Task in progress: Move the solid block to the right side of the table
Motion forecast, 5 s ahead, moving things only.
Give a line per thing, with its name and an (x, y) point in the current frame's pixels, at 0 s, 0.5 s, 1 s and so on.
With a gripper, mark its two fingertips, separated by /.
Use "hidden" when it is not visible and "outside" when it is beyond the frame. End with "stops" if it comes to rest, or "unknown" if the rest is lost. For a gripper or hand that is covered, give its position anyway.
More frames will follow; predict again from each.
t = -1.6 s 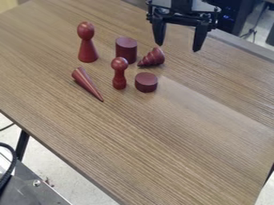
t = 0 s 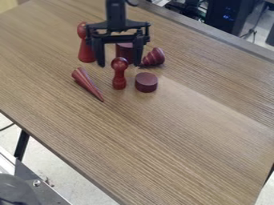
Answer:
small red wooden pawn: (119, 73) (117, 73) (116, 73) (122, 69) (144, 49) (198, 77) (232, 101) (229, 86) (229, 89) (224, 98) (221, 104)
black robot gripper: (102, 66)/(137, 65) (99, 67)/(131, 65) (100, 68)/(127, 65) (111, 65)/(133, 63) (133, 45)/(155, 45) (185, 71)/(205, 75) (218, 92)/(238, 99) (220, 77)/(241, 89) (220, 80)/(242, 92) (215, 89)/(236, 99) (210, 92)/(233, 102)

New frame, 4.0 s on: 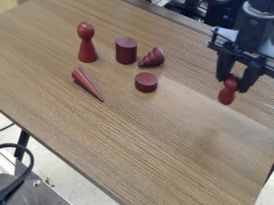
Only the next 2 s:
small red wooden pawn: (229, 89) (224, 98) (221, 104) (220, 106) (220, 108)
black robot gripper: (220, 80)/(242, 92) (215, 89)/(236, 99) (210, 92)/(233, 102) (204, 87)/(236, 97) (199, 81)/(238, 92)

